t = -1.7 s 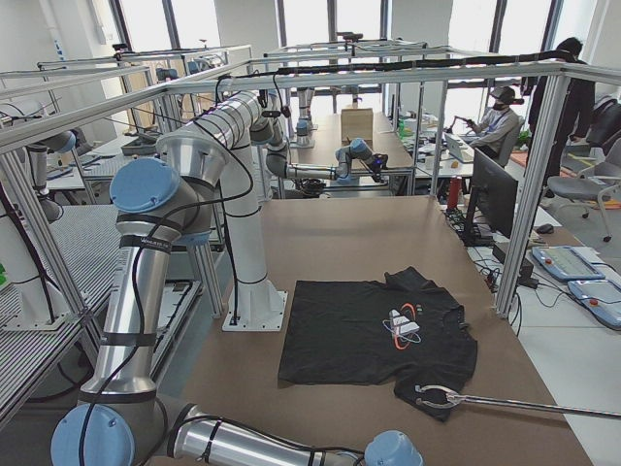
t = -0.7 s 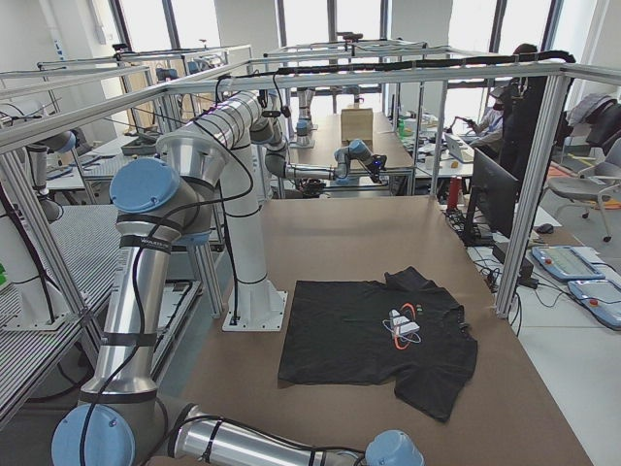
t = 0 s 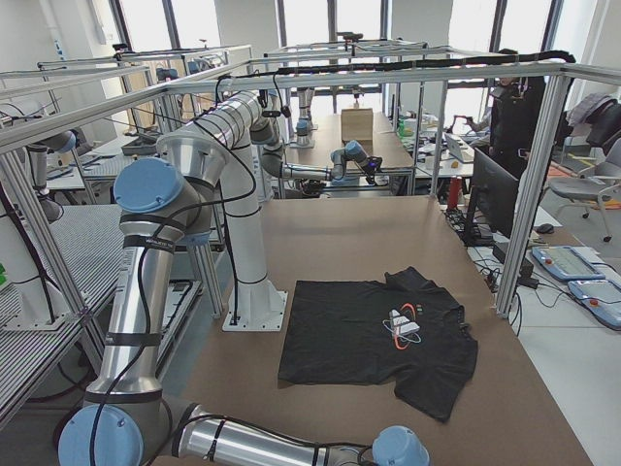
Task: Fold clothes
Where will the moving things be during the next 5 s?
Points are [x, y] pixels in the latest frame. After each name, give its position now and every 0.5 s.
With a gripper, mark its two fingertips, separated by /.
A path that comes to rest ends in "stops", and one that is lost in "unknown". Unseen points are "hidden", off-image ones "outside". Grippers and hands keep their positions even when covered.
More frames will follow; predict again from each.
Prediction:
left gripper: outside outside [433, 440]/[439, 437] [433, 434]/[439, 431] [433, 426]/[439, 424] [435, 418]/[439, 416] [434, 402]/[437, 401] [428, 373]/[431, 372] [422, 344]/[425, 343] [421, 347]/[424, 346] [420, 350]/[423, 348]
right gripper: [371, 184]/[375, 183] [370, 185]/[374, 184] [369, 185]/[373, 184] [370, 185]/[374, 184] [371, 185]/[375, 184] [371, 185]/[375, 184] [371, 186]/[375, 185] [371, 187]/[375, 186] [372, 188]/[376, 187] [373, 191]/[377, 190] [381, 211]/[385, 209]

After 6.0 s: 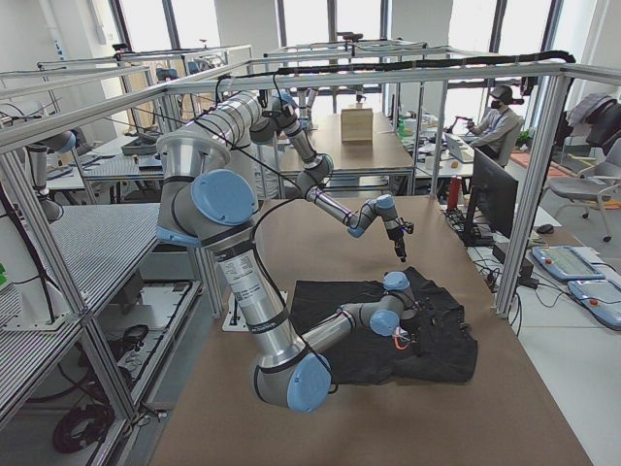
left gripper: [417, 356]/[420, 352] [416, 356]/[419, 351] [415, 355]/[418, 350] [414, 354]/[417, 349] [414, 354]/[417, 349] [414, 354]/[417, 349] [414, 354]/[417, 349] [398, 355]/[400, 350] [370, 356]/[373, 351] [343, 357]/[346, 352] [320, 361]/[324, 356]
right gripper: [402, 262]/[406, 260] [404, 264]/[408, 263] [407, 267]/[410, 265] [409, 267]/[412, 266] [409, 264]/[412, 263] [409, 277]/[412, 276] [409, 289]/[412, 288] [401, 290]/[404, 289] [387, 284]/[390, 283] [372, 278]/[376, 276] [365, 275]/[369, 273]

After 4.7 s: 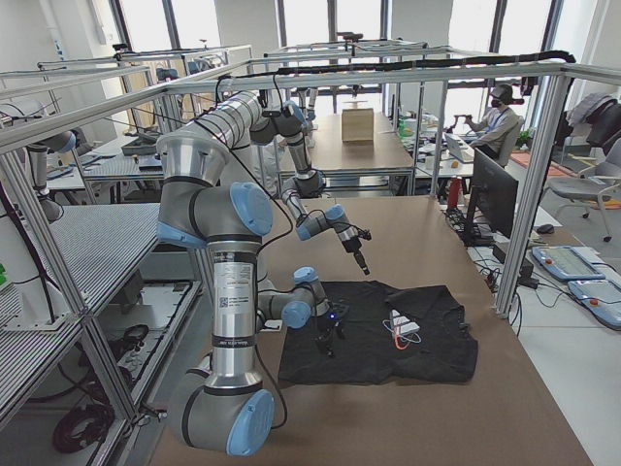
left gripper: [330, 357]/[333, 352] [311, 365]/[316, 359] [292, 372]/[300, 366] [280, 377]/[289, 371] [278, 377]/[285, 373] [276, 377]/[281, 375] [276, 377]/[279, 375] [277, 374]/[279, 373] [277, 369]/[279, 368] stops
right gripper: [366, 275]/[370, 273] [365, 276]/[369, 274] [364, 277]/[367, 275] [363, 278]/[367, 276] [363, 278]/[367, 276] [363, 278]/[367, 276] [356, 279]/[359, 277] [336, 280]/[339, 278] [309, 282]/[312, 280] [301, 282]/[304, 280] [296, 279]/[299, 278]

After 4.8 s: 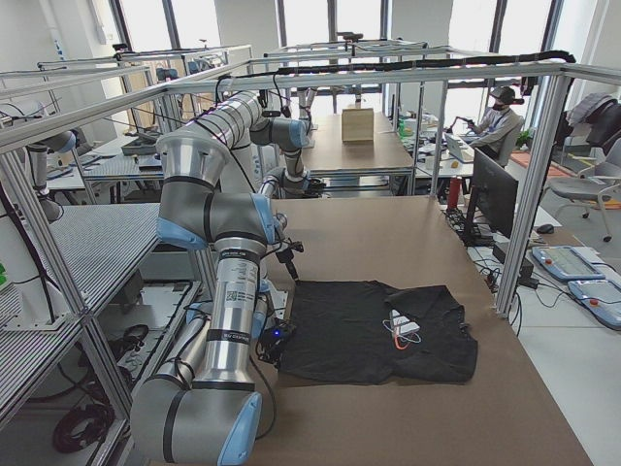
black t-shirt: [377, 334] [378, 332] [378, 331] [380, 329] [392, 331] [403, 332] [414, 333] [417, 332] [421, 330] [425, 329] [427, 330]
left gripper: [277, 368]/[279, 367] [280, 360]/[283, 359] [284, 353]/[287, 352] [294, 347]/[297, 346] [334, 346]/[337, 345] [374, 346]/[377, 345] [412, 346]/[415, 345] [425, 354]/[429, 353] [439, 361]/[443, 360] [450, 367]/[454, 366] [453, 367]/[458, 364]
right gripper: [295, 282]/[298, 281] [298, 272]/[301, 271] [301, 262]/[304, 261] [308, 254]/[311, 253] [334, 254]/[337, 252] [361, 253]/[364, 251] [386, 253]/[389, 251] [399, 255]/[402, 253] [411, 258]/[414, 256] [422, 261]/[426, 259] [428, 263]/[434, 261]

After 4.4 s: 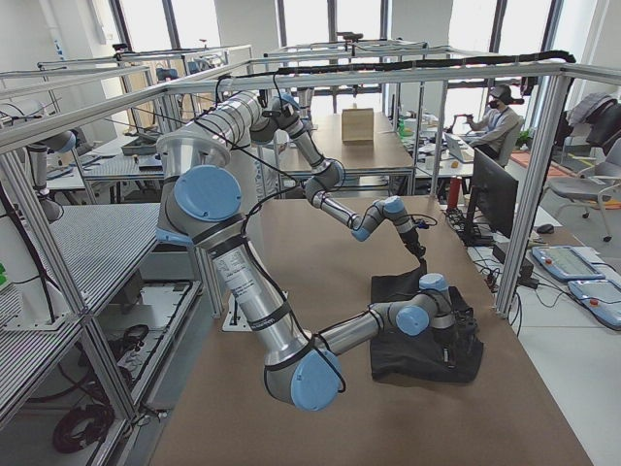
black t-shirt: [424, 329] [427, 330] [429, 330] [429, 330] [429, 330] [429, 330] [426, 330] [423, 331] [412, 332] [369, 337] [352, 338]
left gripper: [449, 367]/[453, 366] [452, 367]/[457, 364] [454, 366]/[459, 362] [441, 363]/[447, 358] [407, 369]/[414, 365] [374, 375]/[382, 371] [368, 371]/[375, 368] [362, 367]/[367, 365] [349, 359]/[353, 358] [306, 331]/[310, 330] [303, 326]/[308, 324]
right gripper: [420, 260]/[424, 258] [427, 262]/[432, 260] [432, 264]/[440, 262] [430, 262]/[440, 263] [430, 262]/[441, 264] [430, 262]/[441, 265] [431, 262]/[443, 265] [432, 261]/[444, 264] [433, 261]/[444, 264] [432, 262]/[444, 265] [420, 264]/[432, 267]

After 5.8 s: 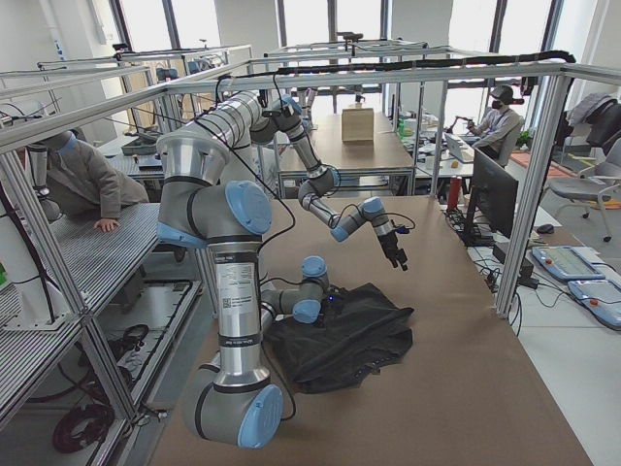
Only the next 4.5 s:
black t-shirt: [339, 339] [339, 339] [339, 339] [339, 339] [340, 339] [360, 331] [382, 323] [394, 319] stops
left gripper: [318, 326]/[326, 322] [338, 334]/[347, 330] [357, 341]/[365, 337] [361, 339]/[367, 336] [365, 337]/[369, 335] [362, 336]/[366, 334] [360, 334]/[364, 333] [358, 333]/[362, 332] [355, 327]/[361, 325] [351, 319]/[360, 317]
right gripper: [395, 267]/[406, 270] [379, 274]/[389, 277] [365, 280]/[373, 284] [364, 283]/[371, 284] [364, 286]/[368, 285] [393, 282]/[397, 280] [424, 277]/[427, 275] [445, 278]/[449, 276] [446, 276]/[453, 277] [440, 272]/[451, 277]

